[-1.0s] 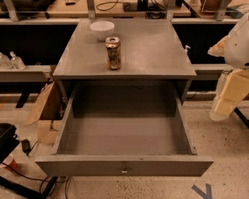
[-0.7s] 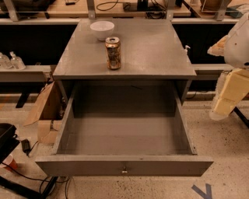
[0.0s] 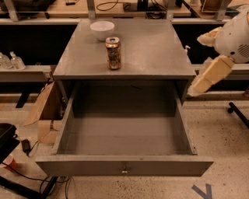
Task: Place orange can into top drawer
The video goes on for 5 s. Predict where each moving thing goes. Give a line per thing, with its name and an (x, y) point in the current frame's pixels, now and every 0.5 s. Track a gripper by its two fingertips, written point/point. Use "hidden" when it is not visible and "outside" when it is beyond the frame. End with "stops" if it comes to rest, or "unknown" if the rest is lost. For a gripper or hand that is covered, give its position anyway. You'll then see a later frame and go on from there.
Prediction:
orange can: (113, 53) (113, 53) (113, 53) (113, 53) (113, 53) (113, 53) (113, 53) (111, 54) (105, 54) (104, 55) (104, 57)
robot gripper with yellow fingers: (191, 92)/(198, 39) (173, 74)/(190, 33) (159, 59)/(182, 26) (153, 59)/(175, 27) (132, 60)/(153, 29) (114, 60)/(134, 32) (102, 59)/(123, 35) (94, 57)/(114, 37) (91, 53)/(102, 42) (91, 53)/(100, 43) (92, 55)/(100, 44)

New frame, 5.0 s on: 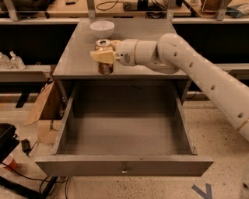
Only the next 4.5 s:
orange can: (104, 57) (108, 70) (104, 88) (95, 96) (86, 104) (87, 112) (91, 114) (94, 116) (97, 119) (95, 119)
robot gripper with yellow fingers: (92, 55)/(100, 44) (94, 68)/(102, 54) (90, 88)/(98, 71) (81, 98)/(88, 81) (72, 108)/(78, 91) (75, 115)/(81, 99) (80, 118)/(85, 102) (84, 120)/(88, 105) (87, 122)/(90, 107) (85, 124)/(88, 107)

